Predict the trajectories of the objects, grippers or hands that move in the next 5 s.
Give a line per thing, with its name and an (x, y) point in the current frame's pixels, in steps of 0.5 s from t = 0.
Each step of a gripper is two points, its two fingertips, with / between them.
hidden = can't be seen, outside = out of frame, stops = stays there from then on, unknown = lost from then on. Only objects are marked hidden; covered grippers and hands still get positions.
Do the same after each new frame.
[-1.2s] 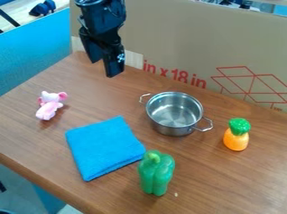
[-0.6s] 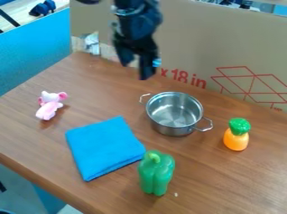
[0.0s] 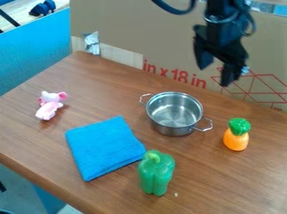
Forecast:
orange toy pineapple with green top: (237, 135) (237, 135) (237, 135) (237, 135) (237, 135) (227, 115) (216, 95) (173, 78) (107, 63) (102, 79) (88, 92)
black robot gripper: (205, 67)/(226, 84) (229, 92)/(251, 110) (227, 103)/(249, 121) (230, 117)/(251, 136) (228, 122)/(249, 141) (218, 104)/(236, 119) (208, 85)/(224, 97) (165, 69)/(179, 79) (99, 55)/(112, 64) (94, 72)/(107, 80) (80, 85)/(93, 92)

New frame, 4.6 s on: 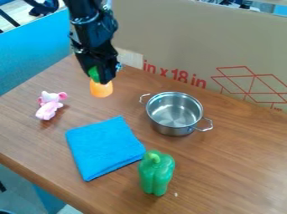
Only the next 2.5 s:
orange toy pineapple with green top: (100, 82) (85, 95) (83, 108) (82, 113) stops
black robot gripper: (92, 75)/(105, 82) (77, 88)/(90, 94) (76, 100)/(88, 108) (70, 101)/(87, 110) (73, 64)/(94, 75) (131, 56)/(149, 70)

